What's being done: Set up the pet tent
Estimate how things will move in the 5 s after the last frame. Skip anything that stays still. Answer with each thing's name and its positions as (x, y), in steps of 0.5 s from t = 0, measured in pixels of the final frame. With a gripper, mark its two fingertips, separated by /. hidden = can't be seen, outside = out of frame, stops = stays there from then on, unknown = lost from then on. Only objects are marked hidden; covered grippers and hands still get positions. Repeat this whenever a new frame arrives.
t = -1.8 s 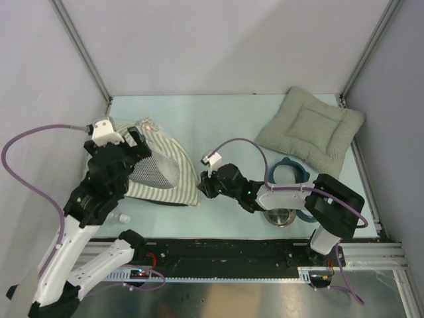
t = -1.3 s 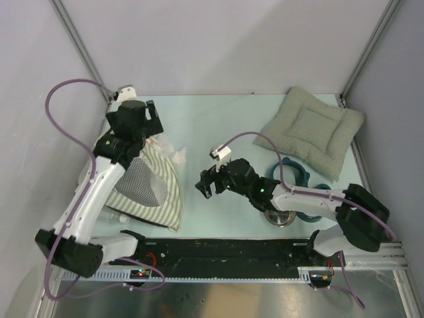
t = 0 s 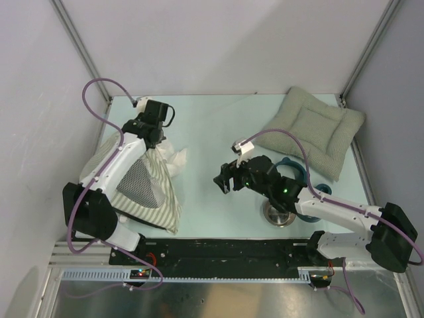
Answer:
green striped pet tent: (133, 178) (130, 170) (142, 167) (153, 164) (160, 157) (169, 148) (168, 147) (167, 141) (168, 141) (169, 142) (168, 136)
thin white tent pole: (184, 114) (194, 111) (212, 100) (241, 102) (260, 120) (268, 140) (273, 134) (267, 151) (259, 165) (259, 165) (240, 182)
robot's left gripper: (151, 139)/(151, 139) (150, 136)/(150, 136) (147, 130)/(147, 130) (155, 126)/(155, 126) (165, 116)/(165, 116) (169, 121)/(169, 121) (161, 118)/(161, 118) (162, 113)/(162, 113) (162, 119)/(162, 119) (161, 118)/(161, 118) (161, 114)/(161, 114)
robot's right gripper: (215, 178)/(229, 170) (217, 176)/(231, 168) (231, 161)/(249, 152) (264, 130)/(286, 118) (280, 129)/(305, 115) (277, 141)/(299, 122) (278, 142)/(302, 130) (287, 145)/(313, 136) (280, 157)/(303, 147) (277, 181)/(297, 174) (288, 176)/(309, 169)

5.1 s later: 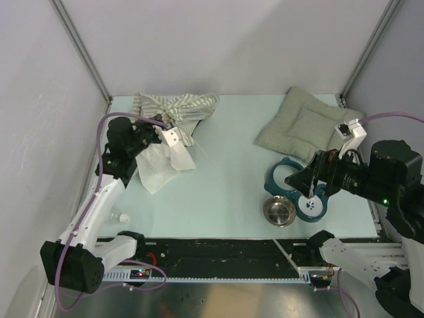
thin white tent pole: (233, 189) (233, 192) (233, 193) (232, 192) (229, 188) (227, 183) (228, 175) (228, 172) (227, 170) (227, 168) (225, 165)
robot's left gripper: (161, 115)/(161, 115) (161, 120)/(161, 120) (160, 120)/(160, 120) (160, 119)/(160, 119) (152, 109)/(163, 128) (134, 112)/(156, 129) (161, 129)/(183, 127) (175, 139)/(186, 135) (174, 139)/(189, 134) (179, 139)/(192, 133) (180, 128)/(193, 124)
robot's right gripper: (285, 177)/(305, 171) (271, 205)/(285, 198) (274, 240)/(279, 235) (277, 256)/(278, 254) (271, 251)/(271, 251) (265, 243)/(265, 243) (261, 232)/(261, 232) (260, 228)/(260, 228) (259, 226)/(259, 226) stops

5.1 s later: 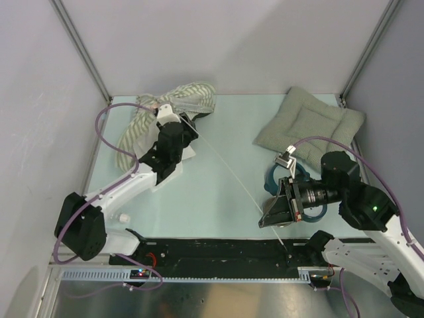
green striped pet tent: (163, 131) (163, 130) (163, 130) (163, 130) (166, 134) (166, 139) (165, 144) (165, 141) (165, 138) (161, 130) (161, 124)
thin white tent pole: (225, 164) (221, 160) (221, 160) (221, 158) (214, 155) (205, 154) (193, 157) (183, 158) (187, 154) (179, 138) (177, 115)
robot's left gripper: (180, 127)/(193, 122) (180, 132)/(189, 128) (178, 132)/(188, 128) (184, 127)/(184, 127) (183, 138)/(183, 138) (178, 148)/(178, 148) (175, 152)/(175, 152) (176, 145)/(176, 145) (178, 148)/(178, 148) (186, 156)/(186, 156) (193, 161)/(193, 161)
robot's right gripper: (258, 222)/(258, 222) (256, 220)/(256, 220) (256, 220)/(256, 220) (256, 220)/(256, 220) (254, 215)/(254, 215) (246, 214)/(246, 214) (234, 214)/(234, 214) (235, 222)/(235, 222) (245, 234)/(245, 234) (218, 202)/(218, 202) (208, 178)/(208, 178)

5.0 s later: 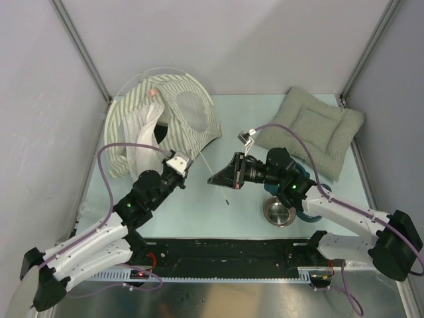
green striped pet tent: (161, 125) (162, 119) (160, 116) (158, 115) (158, 108) (158, 94) (155, 98) (154, 103) (151, 106) (152, 106) (156, 107)
thin white tent pole: (177, 116) (180, 103) (177, 100) (175, 98) (175, 91) (177, 80) (166, 84) (160, 90) (150, 96) (151, 96) (160, 95)
robot's left gripper: (192, 161)/(192, 161) (199, 173)/(199, 173) (199, 174)/(199, 174) (199, 175)/(199, 175) (199, 175)/(199, 175) (202, 192)/(202, 192) (173, 170)/(195, 179) (179, 155)/(196, 159) (191, 153)/(205, 161) (197, 155)/(198, 156) (195, 158)/(195, 158)
robot's right gripper: (208, 179)/(208, 179) (195, 155)/(195, 155) (190, 146)/(190, 146) (186, 142)/(186, 142) (183, 139)/(183, 139) (189, 120)/(189, 120) (183, 128)/(183, 128) (180, 136)/(180, 136) (175, 142)/(175, 142) stops

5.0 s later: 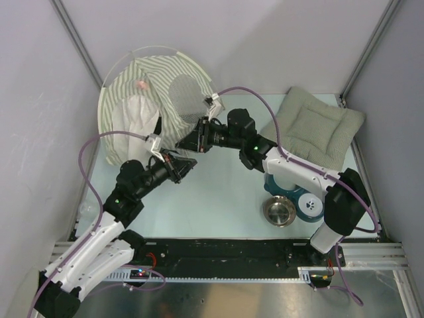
green striped pet tent: (156, 107) (163, 104) (169, 102) (174, 101) (174, 101) (174, 99) (176, 99) (179, 96) (181, 93) stops
thin white tent pole: (160, 95) (170, 93) (180, 92) (187, 91) (187, 91) (188, 89) (191, 89) (197, 86) (201, 83) stops
robot's left gripper: (195, 160)/(195, 160) (192, 165)/(192, 165) (191, 165)/(191, 165) (189, 164)/(189, 164) (189, 165)/(189, 165) (182, 161)/(193, 166) (168, 156)/(187, 162) (164, 164)/(181, 164) (173, 153)/(189, 159) (176, 143)/(192, 153) (176, 138)/(191, 146)
robot's right gripper: (176, 145)/(178, 144) (183, 152)/(187, 150) (181, 161)/(183, 160) (183, 156)/(191, 152) (179, 158)/(182, 157) (178, 157)/(178, 157) (182, 157)/(182, 157) (181, 149)/(181, 149) (178, 142)/(178, 142) stops

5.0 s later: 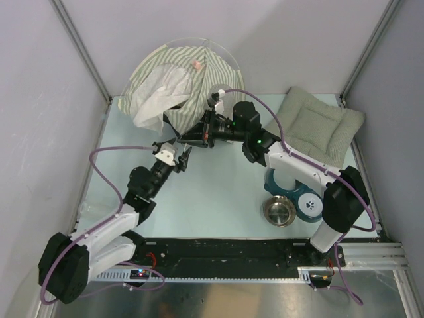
green striped pet tent: (182, 93) (182, 94) (182, 94) (180, 99) (178, 101) (178, 102) (177, 102) (177, 102) (177, 103) (175, 105) (173, 107)
thin white tent pole: (203, 83) (204, 83) (204, 83) (205, 85) (204, 87) (204, 87) (203, 87) (203, 88) (202, 88) (200, 90) (197, 91)
robot's left gripper: (176, 138)/(191, 146) (178, 136)/(190, 142) (182, 140)/(182, 140) (180, 149)/(180, 149) (179, 157)/(179, 157) (180, 160)/(180, 160) (179, 160)/(179, 160) (179, 161)/(179, 161) (180, 162)/(180, 162) (180, 164)/(180, 164) (180, 166)/(180, 166)

